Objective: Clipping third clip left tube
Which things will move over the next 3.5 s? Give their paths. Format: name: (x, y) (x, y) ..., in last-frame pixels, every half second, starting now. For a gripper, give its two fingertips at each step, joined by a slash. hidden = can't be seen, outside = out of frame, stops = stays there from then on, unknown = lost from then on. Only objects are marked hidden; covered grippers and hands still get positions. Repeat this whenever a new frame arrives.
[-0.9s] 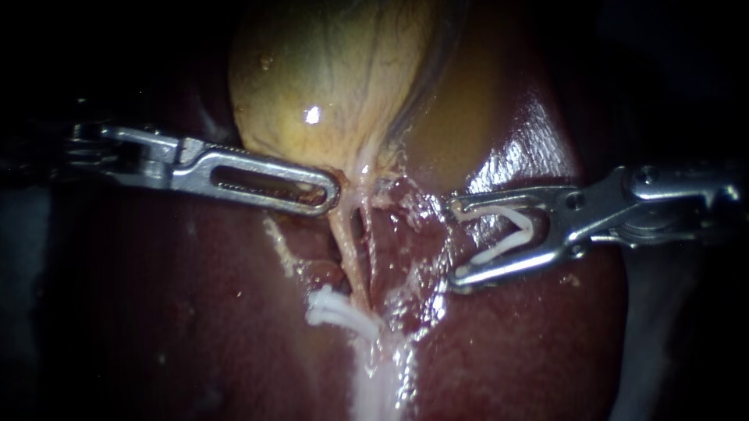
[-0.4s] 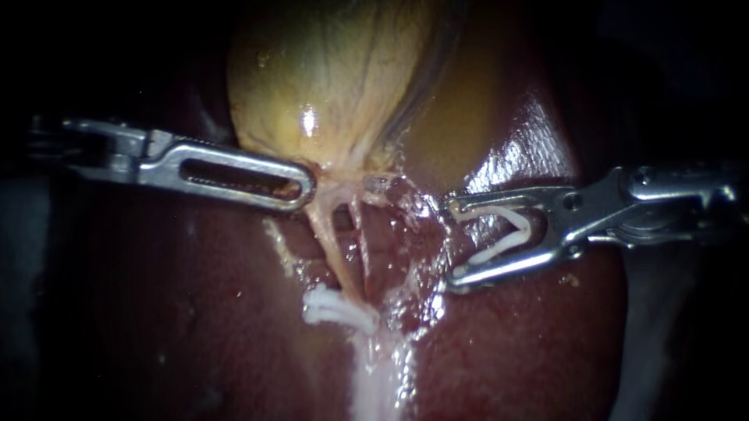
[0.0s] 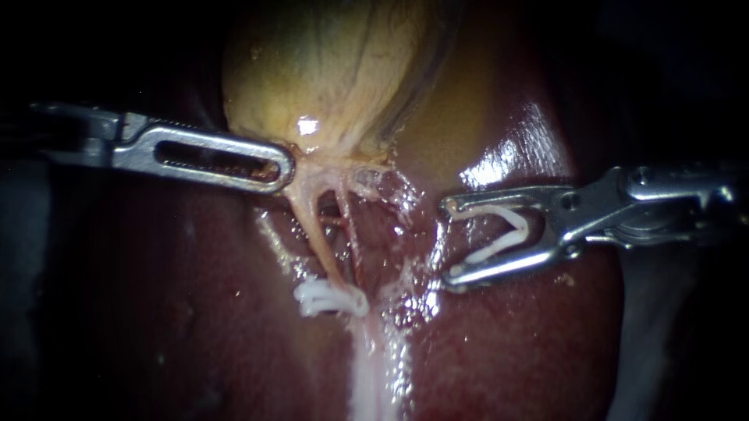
white surgical clip: (493, 234) (423, 243) (367, 252) (334, 261) (310, 260) (302, 249) (297, 248) (291, 248)
right gripper: (444, 203)/(446, 283) (379, 214)/(374, 285) (329, 225)/(317, 290) (300, 234)/(283, 298) (277, 235)/(261, 296) (268, 228)/(252, 281) (262, 234)/(247, 274) (249, 246)/(246, 255)

